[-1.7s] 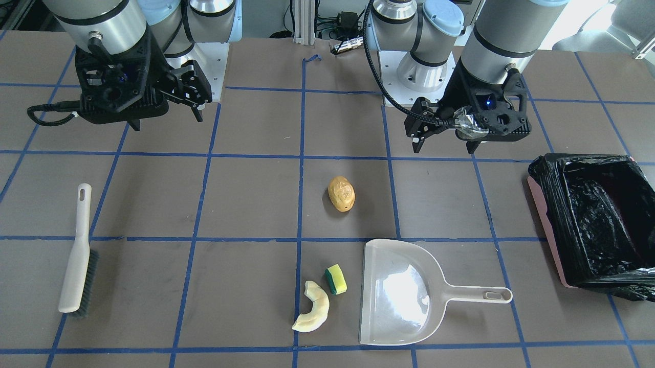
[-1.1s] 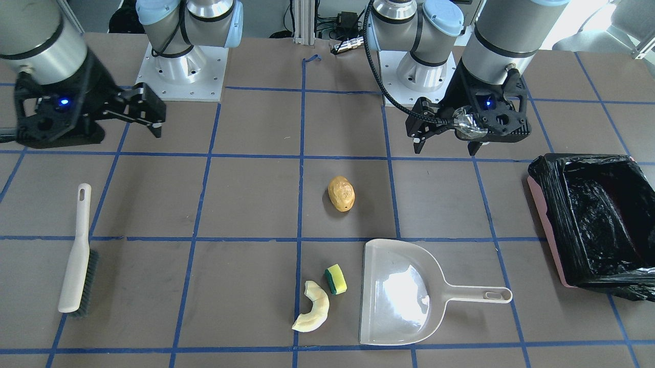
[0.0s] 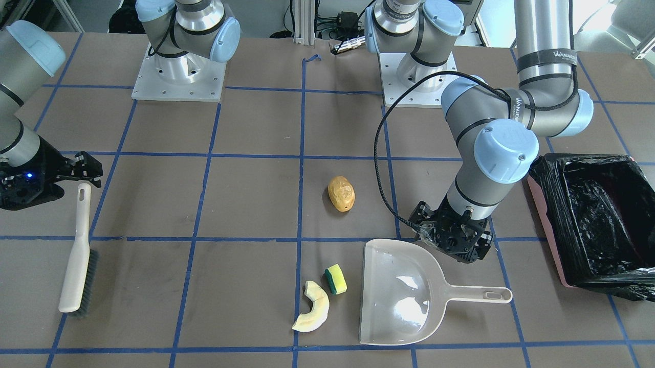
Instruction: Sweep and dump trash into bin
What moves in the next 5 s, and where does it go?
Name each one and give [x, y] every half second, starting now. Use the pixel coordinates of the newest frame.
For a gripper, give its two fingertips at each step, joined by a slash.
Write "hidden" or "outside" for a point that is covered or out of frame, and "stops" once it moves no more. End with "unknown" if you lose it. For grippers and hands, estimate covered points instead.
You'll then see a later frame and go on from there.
white hand brush: [79, 256] [79, 256] [79, 256] [79, 256] [81, 258] [84, 260] [85, 262] [115, 270] [175, 282] [234, 289] [284, 282]
robot's left gripper: [456, 258]/[417, 238] [486, 292]/[461, 255] [493, 315]/[481, 274] [489, 319]/[477, 279] [487, 318]/[474, 283] [483, 308]/[478, 294] [481, 303]/[477, 288] [478, 297]/[474, 282] stops
robot's right gripper: [100, 185]/[57, 197] [106, 195]/[67, 207] [103, 202]/[68, 213] [104, 205]/[72, 215] [98, 208]/[78, 213] [92, 209]/[80, 212] [90, 208]/[78, 211] [117, 204]/[105, 204] [192, 212]/[181, 211] [256, 242]/[246, 240] [302, 232]/[291, 231]

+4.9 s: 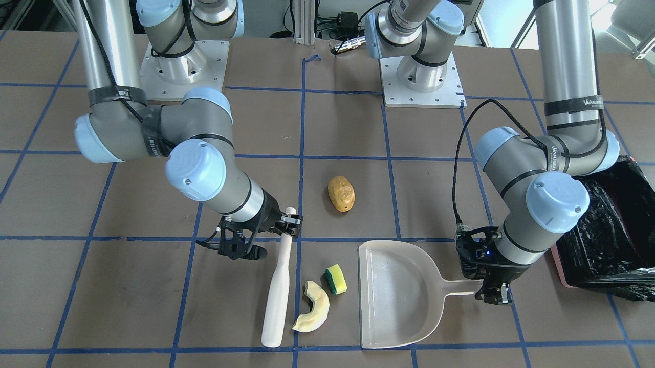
white hand brush: [278, 283] [308, 275] [337, 267] [359, 262] [353, 266] [347, 271] [309, 251] [254, 219] [258, 205] [288, 199] [316, 193]
white dustpan: [411, 293] [411, 293] [411, 293] [411, 293] [412, 293] [412, 293] [410, 271] [406, 237] [404, 219] [403, 208] [401, 199]
pale yellow curved fruit slice: [314, 308] [337, 301] [359, 294] [379, 288] [387, 287] [394, 286] [395, 265] [392, 233] [390, 216] [389, 205] [388, 196]
yellow and green sponge: [336, 279] [354, 273] [371, 267] [387, 261] [394, 260] [400, 258] [400, 238] [397, 208] [395, 192] [394, 182] [393, 174]
robot's left gripper: [477, 297]/[474, 283] [478, 298]/[474, 283] [478, 297]/[475, 283] [479, 297]/[476, 283] [479, 297]/[476, 283] [479, 297]/[476, 283] [483, 291]/[479, 276] [472, 242]/[469, 230] [457, 210]/[456, 199] [460, 203]/[458, 193] [458, 202]/[457, 191]
robot's right gripper: [295, 235]/[284, 233] [320, 228]/[310, 227] [352, 218]/[342, 217] [380, 212]/[370, 211] [400, 204]/[389, 203] [372, 213]/[361, 213] [315, 213]/[303, 213] [249, 164]/[237, 165] [259, 141]/[248, 142] [296, 141]/[286, 141] [326, 142]/[316, 143]

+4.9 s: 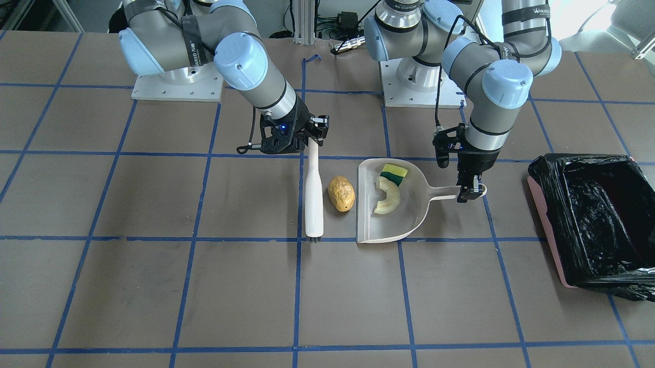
white hand brush: [313, 193] [330, 193] [346, 193] [359, 194] [367, 196] [368, 199] [349, 203] [344, 200] [313, 208] [246, 229] [180, 251]
white dustpan: [401, 199] [401, 199] [401, 199] [401, 199] [400, 199] [399, 200] [398, 204] [401, 207] [426, 205] [482, 196] [537, 186]
golden-brown potato: [341, 194] [353, 188] [364, 182] [370, 180] [370, 181] [369, 183] [368, 189] [369, 189] [399, 189] [469, 190] [539, 190]
pale yellow curved fruit slice: [388, 196] [387, 196] [387, 195] [387, 195] [389, 195] [390, 195] [388, 201] [390, 204] [417, 203] [477, 197] [538, 192]
yellow and green sponge: [393, 174] [393, 173] [394, 173] [395, 173] [397, 173] [397, 175] [395, 179] [396, 180] [419, 177] [470, 166] [521, 155]
robot's left gripper: [459, 202]/[458, 192] [457, 202]/[456, 191] [458, 202]/[457, 191] [458, 202]/[457, 191] [458, 203]/[457, 192] [458, 204]/[457, 194] [457, 208]/[455, 197] [462, 212]/[459, 201] [463, 214]/[457, 203] [494, 210]/[484, 198] [580, 182]/[566, 170]
robot's right gripper: [321, 142]/[311, 143] [337, 144]/[328, 145] [348, 142]/[339, 143] [368, 142]/[359, 143] [383, 142]/[374, 143] [374, 149]/[364, 150] [353, 152]/[343, 153] [346, 147]/[336, 147] [339, 153]/[329, 153] [290, 167]/[280, 167] [199, 194]/[189, 195]

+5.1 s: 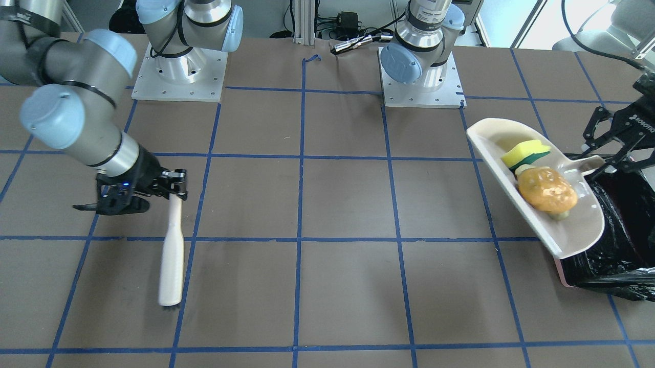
white hand brush: [173, 254] [136, 258] [99, 262] [69, 264] [73, 262] [77, 260] [79, 260] stops
white dustpan: [542, 185] [581, 169] [620, 152] [651, 139] hidden hidden hidden [604, 303] [526, 295] [447, 287] [423, 289]
golden-brown potato: [547, 190] hidden hidden hidden hidden [600, 261] hidden hidden hidden [600, 261] [600, 261]
pale yellow curved fruit slice: [545, 191] hidden hidden hidden hidden [601, 241] stops
robot's left gripper: [589, 179]/[575, 167] outside/[647, 140] outside outside outside outside outside outside [603, 301]/[592, 287] [511, 295]/[506, 280] [489, 295]/[485, 280]
robot's right gripper: [187, 196]/[176, 198] [99, 213]/[89, 213] [88, 215]/[79, 216] [92, 214]/[84, 215] [96, 212]/[88, 214] [100, 210]/[92, 211] [100, 209]/[92, 210] [102, 210]/[94, 211] [104, 209]/[91, 211] [100, 209]/[79, 212] [73, 198]/[43, 202]

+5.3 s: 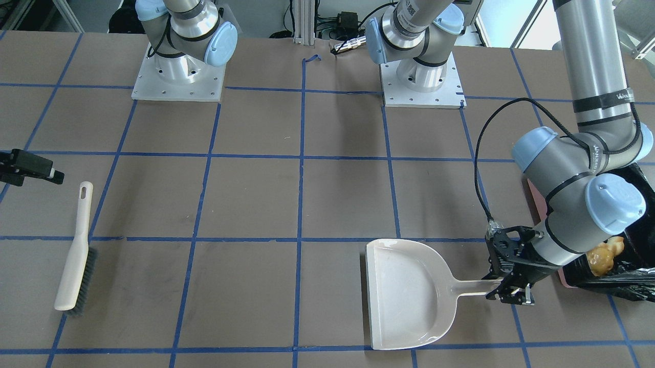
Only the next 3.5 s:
robot's left gripper: [488, 297]/[484, 283] [486, 296]/[482, 282] [496, 305]/[482, 268] [506, 268]/[478, 230] [511, 189]/[470, 161] [509, 148]/[461, 139] [485, 152]/[436, 155] [479, 152]/[430, 155]
robot's right gripper: [64, 180]/[27, 182] [119, 150]/[70, 145] [175, 134]/[124, 126] [179, 145]/[125, 143] [175, 147]/[120, 149] stops

